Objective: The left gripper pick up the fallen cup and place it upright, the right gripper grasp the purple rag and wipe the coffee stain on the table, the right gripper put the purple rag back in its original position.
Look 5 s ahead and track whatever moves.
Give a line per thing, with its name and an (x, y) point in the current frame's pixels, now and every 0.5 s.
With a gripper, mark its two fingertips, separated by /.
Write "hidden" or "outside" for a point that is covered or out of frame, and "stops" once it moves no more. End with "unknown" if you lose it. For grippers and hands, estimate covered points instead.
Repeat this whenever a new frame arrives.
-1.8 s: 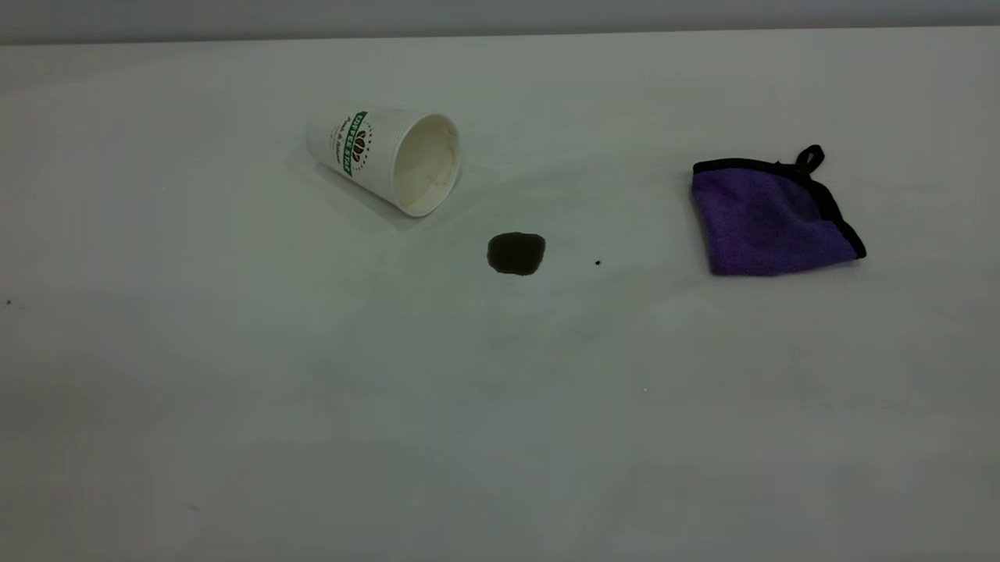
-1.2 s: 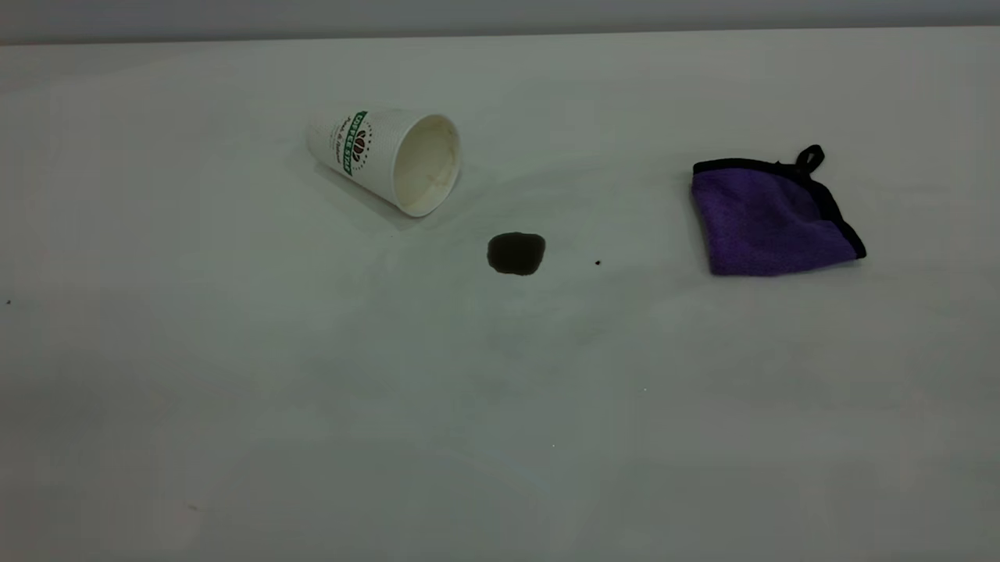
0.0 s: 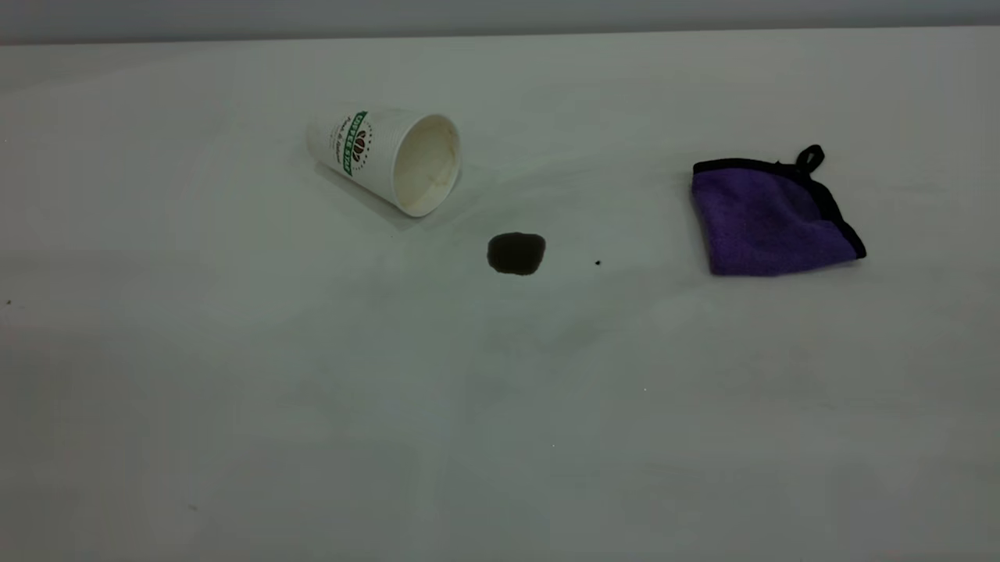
white paper cup: (389, 159) (389, 159) (389, 159) (390, 151) (392, 121) (394, 92) (404, 75) (421, 71) (431, 95) stops
robot's left gripper: outside outside outside (319, 30)/(380, 96) (390, 80)/(431, 141) (396, 84)/(401, 93) outside outside (390, 49)/(398, 50) outside outside

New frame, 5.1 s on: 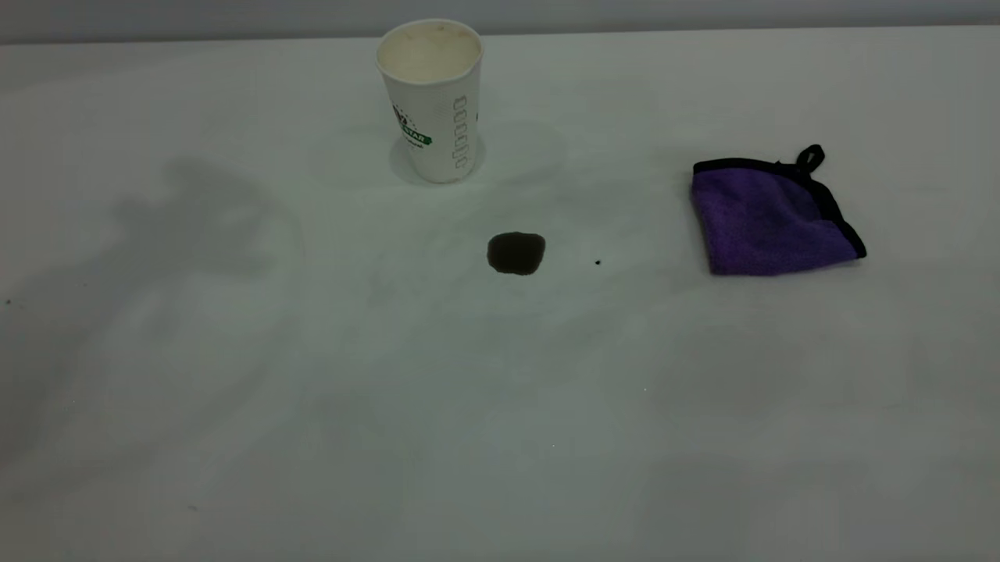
purple rag with black trim: (772, 217) (772, 217) (772, 217) (772, 217) (772, 217) (772, 217) (772, 217) (772, 217) (772, 217) (759, 220) (695, 233)
robot's right gripper: outside outside outside outside outside outside outside outside (877, 131)/(971, 109) (768, 198)/(838, 181) (756, 212)/(802, 199)

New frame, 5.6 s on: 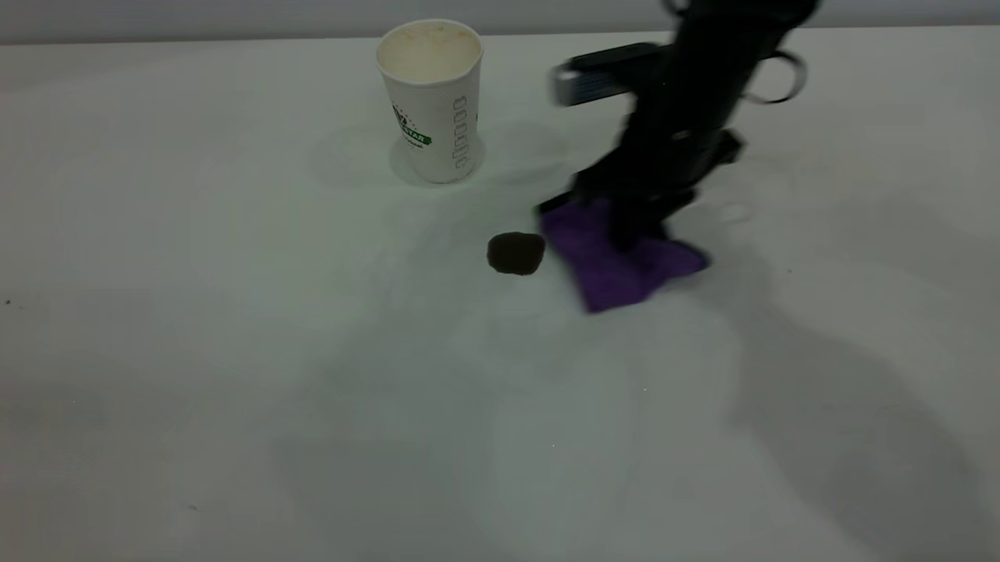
purple rag with black trim: (617, 250) (552, 250) (487, 250) (735, 193) (817, 198) stops
robot's right gripper: (626, 233)/(630, 231) (447, 297)/(451, 296) (509, 233)/(514, 232) (752, 183)/(758, 185) (850, 106)/(925, 112) outside outside outside outside outside outside

